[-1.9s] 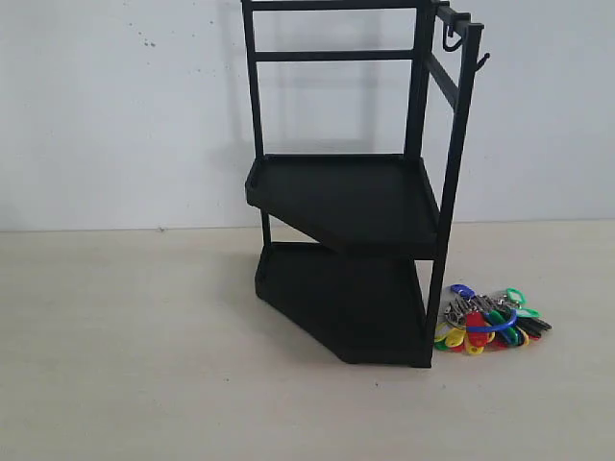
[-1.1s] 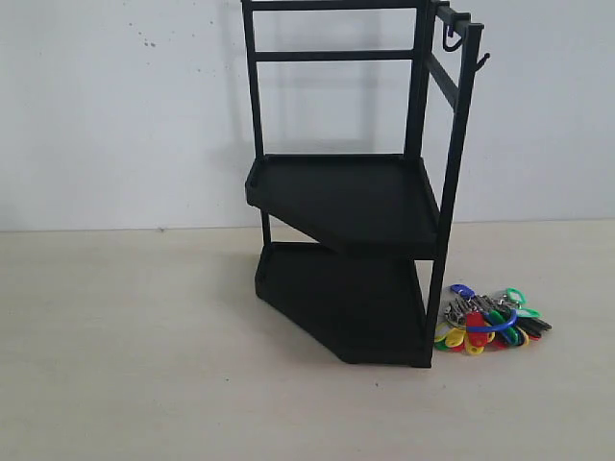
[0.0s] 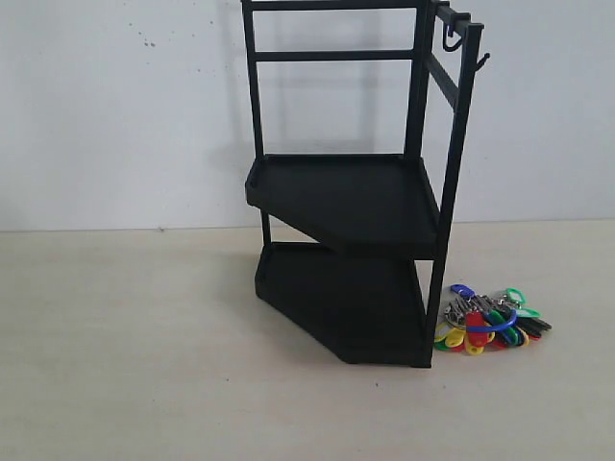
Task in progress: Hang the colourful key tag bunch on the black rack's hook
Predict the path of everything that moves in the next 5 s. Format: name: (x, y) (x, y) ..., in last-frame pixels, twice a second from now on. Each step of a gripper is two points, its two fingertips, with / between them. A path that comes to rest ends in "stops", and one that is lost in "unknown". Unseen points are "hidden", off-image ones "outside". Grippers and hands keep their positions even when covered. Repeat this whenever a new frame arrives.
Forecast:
colourful key tag bunch: (490, 320) (490, 320) (490, 320) (490, 320) (490, 320) (490, 320) (490, 320) (490, 320) (484, 318) (495, 266) (510, 202)
robot's right gripper: outside outside outside outside (570, 307)/(570, 307) (507, 321)/(516, 331) (491, 311)/(518, 340) (484, 305)/(509, 334) (486, 313)/(496, 325) (487, 303)/(490, 306) (521, 181)/(525, 182)

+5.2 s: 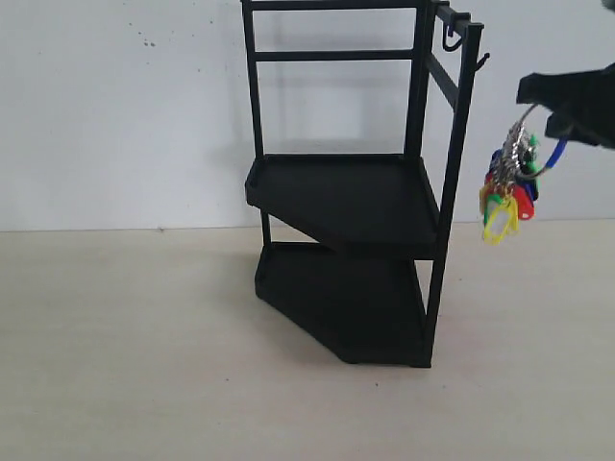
colourful key tag bunch: (516, 177) (598, 182) (576, 157) (593, 127) (610, 98) (577, 122) (578, 146) (584, 132) (560, 130) (530, 120) (495, 118)
robot's right gripper: (557, 117)/(561, 117) outside outside outside outside outside outside outside outside (577, 52)/(582, 51) (501, 53)/(506, 51)

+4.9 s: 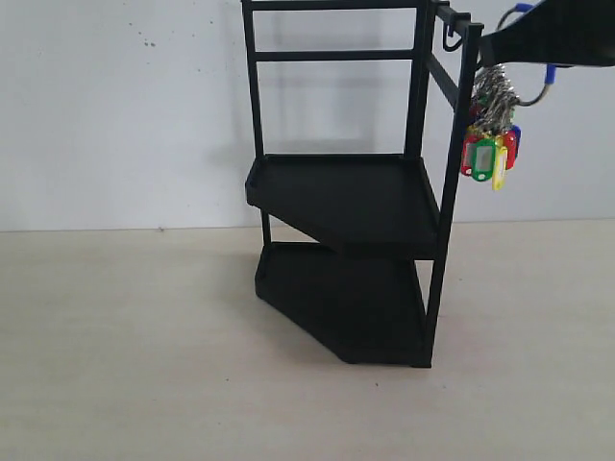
colourful key tag bunch: (498, 113) (482, 135) (466, 157) (458, 165) stops
robot's right gripper: (522, 41)/(526, 39) (508, 77)/(512, 76) (494, 72)/(548, 54) outside outside outside outside outside outside outside outside

